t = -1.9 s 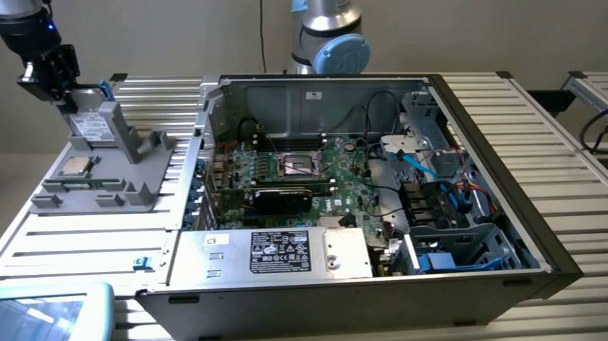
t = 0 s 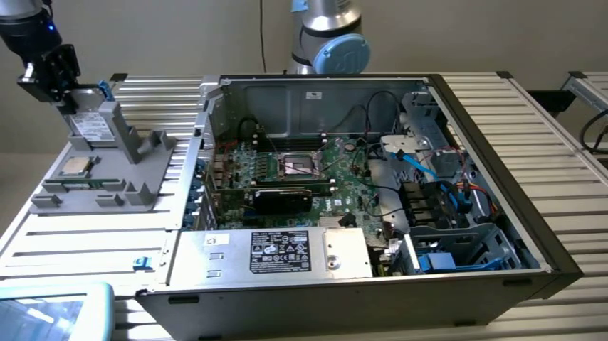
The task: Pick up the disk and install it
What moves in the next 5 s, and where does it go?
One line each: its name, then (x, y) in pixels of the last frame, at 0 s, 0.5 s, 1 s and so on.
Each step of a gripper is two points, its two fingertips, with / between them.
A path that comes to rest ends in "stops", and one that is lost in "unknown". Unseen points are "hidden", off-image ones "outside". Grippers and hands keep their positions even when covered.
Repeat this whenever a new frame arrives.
hard disk in blue caddy: (96, 117) (96, 117) (96, 117) (96, 117) (95, 117) (94, 116) (89, 107) (83, 98) (78, 90) (72, 81) (71, 72)
gripper: (81, 101)/(73, 112) (81, 101)/(73, 112) (81, 101)/(73, 112) (81, 101)/(73, 112) (80, 103)/(74, 111) (79, 101)/(73, 109) (77, 97)/(71, 105) (71, 87)/(64, 96) (65, 77)/(58, 85) (59, 66)/(51, 74) (54, 55)/(45, 63)

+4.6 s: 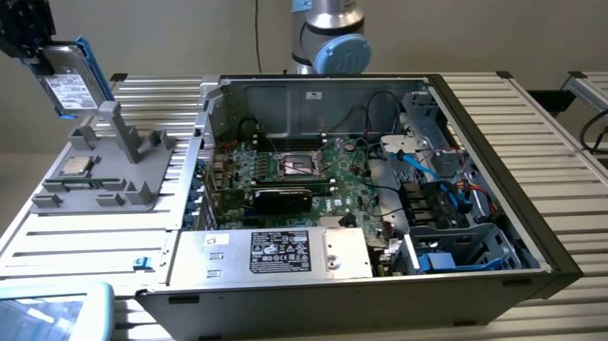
hard disk in blue caddy: (71, 80) (71, 70) (71, 60) (75, 52) (80, 45) (85, 40) (91, 36) (97, 33) (103, 31) stops
gripper: (58, 64)/(50, 72) (54, 53)/(45, 61) (57, 44)/(49, 52) (62, 36)/(53, 43) (66, 28)/(58, 35) (70, 22)/(62, 29) (76, 18)/(68, 25) (83, 14)/(75, 22) (89, 12)/(81, 19) stops

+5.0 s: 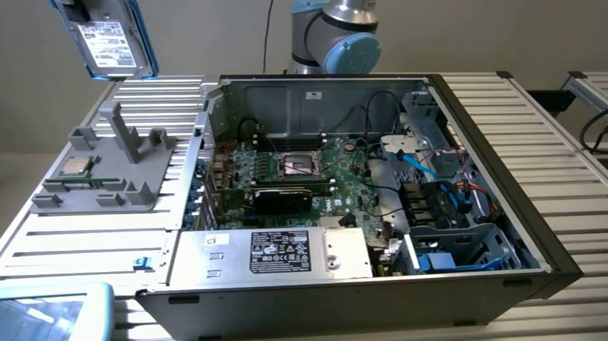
hard disk in blue caddy: (107, 30) (112, 29) (119, 26) (126, 23) (135, 22) (144, 22) (153, 21) (164, 21) (177, 23) (191, 25) (205, 27)
gripper: (92, 12)/(84, 19) (95, 10)/(87, 17) (100, 5)/(92, 13) (107, 1)/(99, 9) outside/(106, 7) outside/(114, 5) outside/(124, 4) outside/(135, 4) outside/(148, 5) outside/(163, 7) (183, 1)/(178, 9)

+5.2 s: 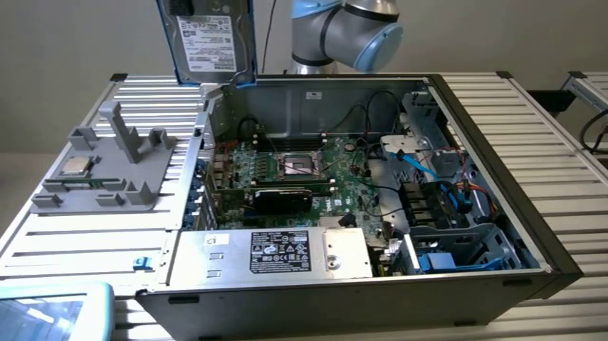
hard disk in blue caddy: (211, 28) (226, 30) (241, 32) (258, 35) (275, 37) (291, 39) (306, 42) (319, 45) (333, 48) (347, 51) (362, 55)
gripper: (189, 2)/(184, 10) (204, 4)/(200, 13) (220, 6)/(217, 16) (237, 9)/(234, 19) (253, 11)/(252, 21) (270, 13)/(269, 23) (285, 14)/(285, 24) (298, 16)/(299, 27) (310, 19)/(312, 31) (324, 23)/(327, 34) (339, 26)/(343, 38)

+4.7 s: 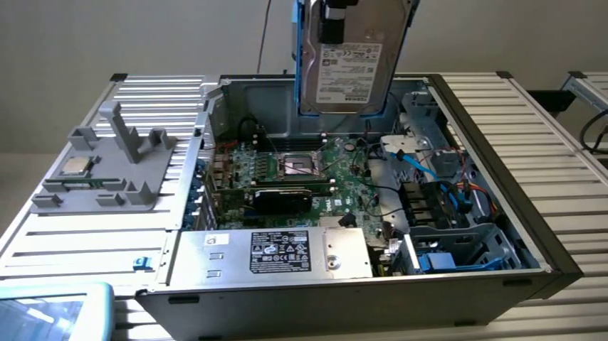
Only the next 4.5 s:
hard disk in blue caddy: (352, 52) (369, 56) (388, 60) (407, 63) (426, 66) (446, 69) (466, 73) (486, 78) (505, 84) (517, 87)
gripper: (330, 24)/(333, 36) (346, 28)/(350, 40) (363, 31)/(368, 44) (381, 35)/(388, 48) (401, 38)/(409, 52) (420, 40)/(430, 55) (439, 41)/(452, 57) (460, 45)/(474, 62) (478, 51)/(494, 69) (495, 58)/(513, 77)

